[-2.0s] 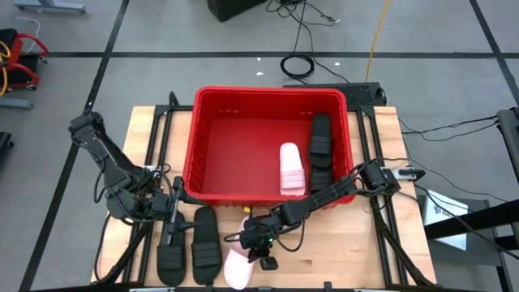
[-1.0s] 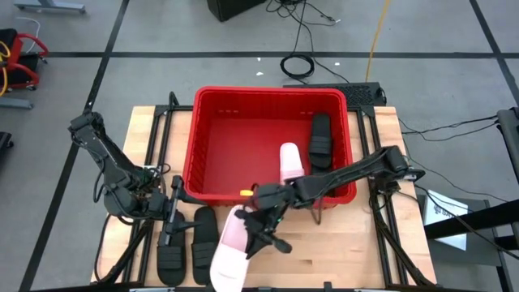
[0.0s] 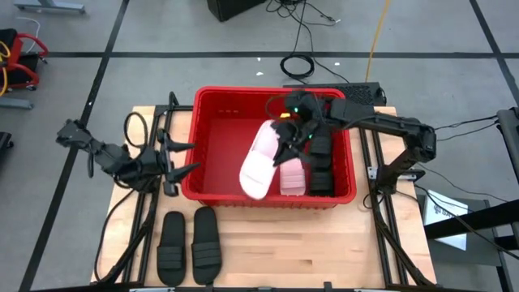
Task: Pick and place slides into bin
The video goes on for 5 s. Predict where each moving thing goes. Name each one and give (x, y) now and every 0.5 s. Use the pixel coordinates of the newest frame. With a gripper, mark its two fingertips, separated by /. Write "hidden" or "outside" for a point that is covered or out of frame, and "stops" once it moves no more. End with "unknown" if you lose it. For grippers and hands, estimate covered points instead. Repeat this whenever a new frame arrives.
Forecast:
pink slide sandal: (260, 160) (272, 149) (285, 139) (286, 140) (288, 140) (289, 141) (291, 143) stops
robot's left gripper: (196, 144)/(199, 161) (199, 120)/(205, 135) (205, 103)/(210, 117) (210, 101)/(214, 116) (210, 102)/(214, 116) (211, 103)/(214, 118) (211, 104)/(214, 118) (212, 105)/(215, 119) (212, 105)/(215, 120) (208, 104)/(211, 119) (200, 116)/(201, 132)
robot's right gripper: (274, 165)/(273, 164) (289, 145)/(289, 145) (293, 143)/(293, 143) (299, 142)/(299, 142) (297, 143)/(297, 143) (298, 144)/(298, 144) (298, 145)/(297, 143) (298, 139)/(297, 134) (288, 136)/(286, 130) (277, 131)/(276, 125) (273, 118)/(273, 110)

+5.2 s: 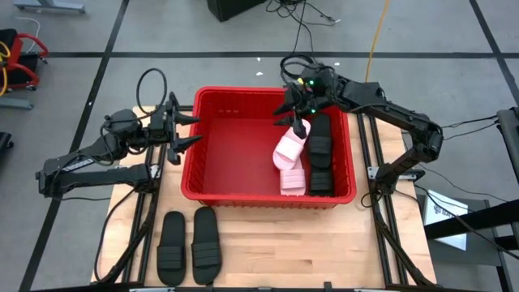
robot's left gripper: (201, 119)/(202, 135) (200, 113)/(204, 128) (198, 108)/(203, 123) (206, 110)/(211, 125) stops
robot's right gripper: (274, 122)/(273, 114) (278, 138)/(279, 130) (289, 146)/(290, 138) (293, 146)/(294, 139) (292, 145)/(294, 138) (292, 149)/(293, 143) (293, 145)/(293, 145) (296, 144)/(296, 144) stops

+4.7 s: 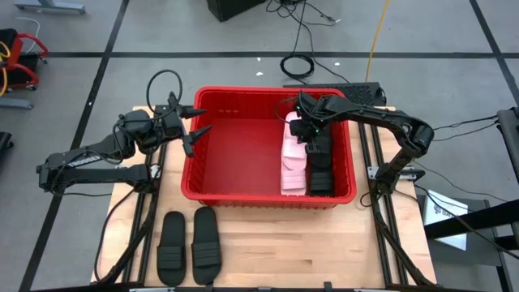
robot's left gripper: (206, 110)/(211, 125) (206, 110)/(211, 125) (206, 111)/(211, 125) (206, 112)/(210, 127) (199, 131)/(199, 148) (200, 156)/(196, 174) (201, 189)/(196, 208) (197, 206)/(195, 226) (197, 224)/(192, 243) (207, 239)/(202, 256) (209, 237)/(207, 251)
robot's right gripper: (297, 142)/(297, 142) (297, 144)/(296, 140) (291, 138)/(290, 129) (279, 128)/(280, 119) (272, 126)/(274, 116) (271, 160)/(269, 149) (275, 206)/(270, 193) (283, 233)/(277, 220) (285, 236)/(281, 222) (284, 239)/(279, 225) (284, 240)/(279, 226)

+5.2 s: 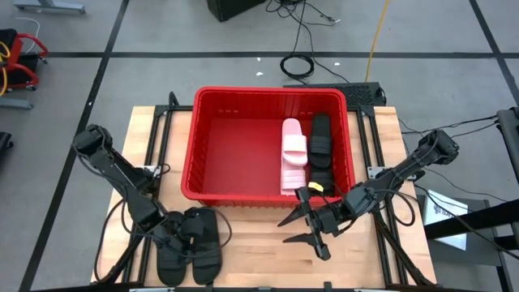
black slide sandal: (206, 246) (206, 246) (206, 246) (206, 247) (209, 251) (215, 256) (214, 245) (212, 229) (207, 185) (208, 148) (220, 129)
robot's left gripper: (209, 236)/(208, 250) (205, 242)/(205, 256) (208, 248)/(206, 261) (207, 257)/(207, 258) (209, 263)/(208, 264) (209, 275)/(209, 275) (202, 281)/(201, 282) (202, 244)/(201, 244) (198, 202)/(198, 202) (205, 166)/(205, 167) (221, 143)/(221, 143)
robot's right gripper: (284, 241)/(280, 227) (284, 241)/(280, 227) (284, 241)/(280, 227) (284, 241)/(280, 227) (284, 241)/(280, 227) (284, 241)/(280, 227) (284, 241)/(280, 227) (284, 241)/(279, 227) (284, 188)/(287, 175) (300, 148)/(306, 136) (306, 127)/(313, 116)

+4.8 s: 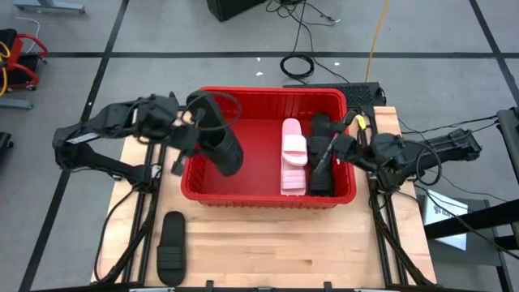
black slide sandal: (216, 134) (225, 122) (238, 123) (248, 128) (257, 139) (264, 154) (264, 158) (264, 162) (264, 166) (264, 170) (264, 171)
robot's left gripper: (217, 151)/(216, 152) (227, 133)/(226, 135) (239, 133)/(238, 135) (247, 137)/(246, 138) (256, 142)/(255, 143) (263, 161)/(262, 161) (263, 165)/(262, 166) (263, 169)/(262, 169) (263, 170)/(262, 171) (264, 170)/(261, 175) (262, 157)/(260, 163)
robot's right gripper: (303, 132)/(310, 121) (306, 126)/(311, 115) (307, 112)/(312, 102) (304, 108)/(309, 99) (302, 109)/(307, 99) (302, 109)/(307, 99) (302, 110)/(307, 100) (302, 110)/(307, 100) (301, 113)/(305, 103) stops

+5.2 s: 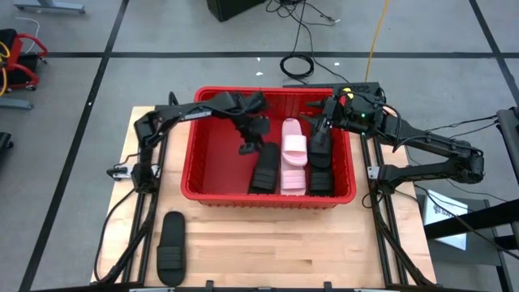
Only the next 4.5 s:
robot's left gripper: (262, 145)/(261, 152) (255, 115)/(254, 124) (237, 114)/(235, 124) (217, 141)/(213, 152) (196, 184)/(188, 194) (195, 219)/(187, 230) (193, 240)/(188, 251) (180, 237)/(177, 246) (176, 245)/(173, 252) (175, 244)/(173, 251)
robot's right gripper: (300, 114)/(304, 104) (300, 113)/(304, 103) (295, 122)/(298, 112) (290, 144)/(291, 133) (291, 178)/(289, 166) (288, 200)/(284, 188) (292, 212)/(288, 200) (294, 217)/(290, 204) stops

